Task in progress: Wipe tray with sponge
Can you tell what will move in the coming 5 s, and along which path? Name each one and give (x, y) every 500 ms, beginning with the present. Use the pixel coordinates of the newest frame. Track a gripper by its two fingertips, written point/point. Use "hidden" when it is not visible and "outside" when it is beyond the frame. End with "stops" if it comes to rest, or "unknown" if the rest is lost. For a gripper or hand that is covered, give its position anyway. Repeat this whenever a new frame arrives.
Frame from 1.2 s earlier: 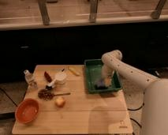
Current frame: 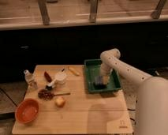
blue sponge: (100, 81) (101, 84) (107, 84) (102, 82) (101, 83) (104, 85) (102, 84) (100, 84) (104, 84) (105, 80) (101, 77)
robot's right gripper: (102, 80)/(101, 79) (104, 84)/(103, 83) (108, 82)/(108, 81) (102, 80)/(102, 79) (101, 83)/(101, 82) (109, 82)/(109, 81) (105, 79)/(104, 78) (99, 82)/(98, 81) (107, 82)/(106, 81) (106, 78)/(106, 77) (102, 76)/(101, 75)

